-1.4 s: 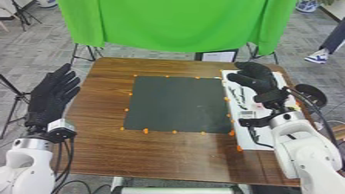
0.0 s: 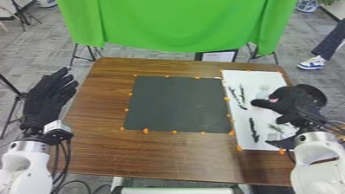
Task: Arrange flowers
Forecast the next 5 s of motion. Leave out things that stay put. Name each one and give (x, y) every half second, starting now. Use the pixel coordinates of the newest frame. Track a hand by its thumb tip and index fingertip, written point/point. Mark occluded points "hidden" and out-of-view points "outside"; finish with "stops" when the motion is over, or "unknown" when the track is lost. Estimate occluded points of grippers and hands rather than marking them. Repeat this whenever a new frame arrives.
single leafy green sprig: (254, 130) (254, 130) (254, 130) (254, 130) (254, 129) (252, 127) (252, 127) (252, 127) (253, 125) (254, 123) (254, 121)
left hand: (46, 77)/(66, 68) (44, 77)/(65, 70) (42, 78)/(63, 71) (42, 78)/(63, 71) (44, 79)/(65, 72) (43, 80)/(63, 73) (37, 80)/(58, 72) (38, 81)/(59, 73) (39, 80)/(60, 73) (41, 80)/(61, 73) (43, 80)/(63, 72)
right hand: (252, 102)/(269, 97) (250, 118)/(264, 108) (248, 134)/(260, 119) (250, 140)/(256, 122) (251, 138)/(254, 122) (252, 135)/(256, 116) (246, 124)/(257, 110) (243, 134)/(253, 119) (246, 130)/(254, 119) (249, 127)/(256, 119) (252, 123)/(257, 120)

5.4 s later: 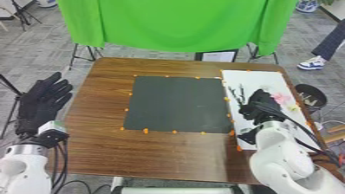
single leafy green sprig: (244, 112) (196, 101) (169, 102) (154, 112) (151, 117) stops
left hand: (39, 81)/(60, 73) (8, 77)/(32, 70) (20, 76)/(42, 70) (33, 75)/(53, 69) (40, 76)/(59, 70) (45, 77)/(64, 71) (47, 78)/(66, 72) (43, 80)/(62, 74) (37, 82)/(57, 76) (31, 85)/(52, 78) (30, 86)/(52, 78)
right hand: (240, 112)/(247, 108) (191, 100)/(198, 96) (166, 102)/(171, 97) (153, 114)/(156, 106) (149, 120)/(153, 111) (147, 121)/(153, 110) (146, 121)/(153, 107) (165, 116)/(174, 100) (216, 107)/(230, 95) (268, 99)/(285, 89) (284, 113)/(301, 103)

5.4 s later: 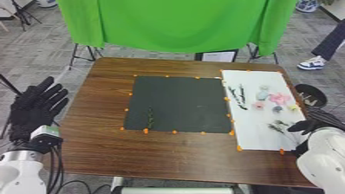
branched light green sprig: (285, 131) (287, 130) (285, 123) (254, 106) (203, 98) (178, 103) (177, 111) (177, 111) (178, 112) (180, 113) (181, 114)
left hand: (31, 86)/(52, 78) (34, 87)/(54, 79) (36, 88)/(56, 80) (37, 88)/(57, 80) (42, 87)/(62, 79) (49, 85)/(69, 77) (47, 84)/(67, 77) (45, 84)/(65, 77) (42, 85)/(61, 77) (39, 85)/(59, 78) (39, 86)/(59, 79)
right hand: (288, 130)/(306, 118) (289, 135)/(301, 127) (286, 129)/(293, 125) (255, 110)/(262, 108) (204, 102)/(211, 101) (179, 108)/(185, 105) (176, 118)/(183, 114) (171, 121)/(180, 115) (170, 121)/(180, 113) (170, 122)/(181, 110) (178, 115)/(190, 101)

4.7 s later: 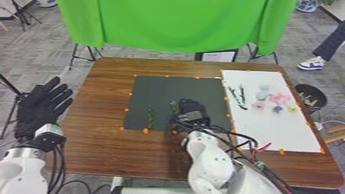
branched light green sprig: (181, 114) (181, 114) (182, 114) (178, 116) (174, 117) (171, 115) (174, 115) stops
left hand: (38, 86)/(58, 78) (40, 87)/(60, 79) (41, 87)/(61, 79) (44, 87)/(64, 80) (46, 87)/(66, 80) (46, 87)/(66, 80) (47, 88)/(67, 81) (46, 89)/(66, 82) stops
right hand: (171, 122)/(181, 108) (183, 111)/(196, 96) (187, 107)/(203, 91) (178, 116)/(187, 103) (172, 123)/(176, 113) (174, 123)/(180, 113) (175, 121)/(183, 109) (176, 116)/(187, 101) (184, 120)/(194, 105) (183, 127)/(191, 113) (183, 128)/(189, 115)

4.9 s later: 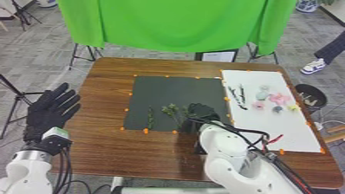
forked dark green sprig: (238, 97) (238, 97) (238, 97) (238, 97) (238, 97) (238, 97) (238, 97) (238, 97) (239, 96) (230, 99) (213, 106)
left hand: (47, 91)/(67, 84) (49, 92)/(68, 85) (49, 92)/(68, 85) (49, 91)/(68, 85) (49, 91)/(68, 85) (52, 90)/(71, 83) (56, 88)/(75, 81) (59, 86)/(78, 79) (59, 87)/(78, 80) (58, 89)/(77, 82) (56, 90)/(75, 84)
right hand: (182, 128)/(189, 115) (184, 127)/(190, 113) (183, 127)/(188, 114) (207, 118)/(207, 103) (231, 109)/(226, 92) (235, 104)/(231, 88) (235, 101)/(232, 87) (235, 98)/(234, 85) (234, 100)/(238, 93) (229, 102)/(234, 100) (221, 103)/(226, 106)

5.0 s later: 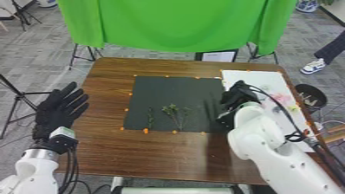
forked dark green sprig: (213, 106) (201, 117) (201, 118) (201, 118) (201, 118) (201, 118) (201, 118) (201, 118) (201, 118) (201, 118) hidden
small pink flower: (259, 106) (259, 106) (259, 106) (259, 106) hidden (259, 106) (259, 107) (258, 110) (257, 102) (208, 91) (159, 106)
left hand: (56, 90)/(75, 84) (57, 89)/(76, 82) (56, 90)/(74, 83) (54, 91)/(73, 84) (52, 92)/(71, 85) (52, 91)/(71, 84) (54, 90)/(73, 83) (56, 89)/(75, 82) (56, 89)/(75, 82) (57, 85)/(77, 81) (55, 79)/(75, 76)
right hand: (221, 103)/(226, 106) (204, 126)/(207, 121) (203, 127)/(207, 121) (205, 122)/(214, 117) (228, 113)/(238, 100) (255, 107)/(263, 92) (260, 110)/(266, 99) (261, 114)/(261, 105) (263, 107)/(261, 99) (213, 93)/(211, 85) (164, 108)/(161, 100)

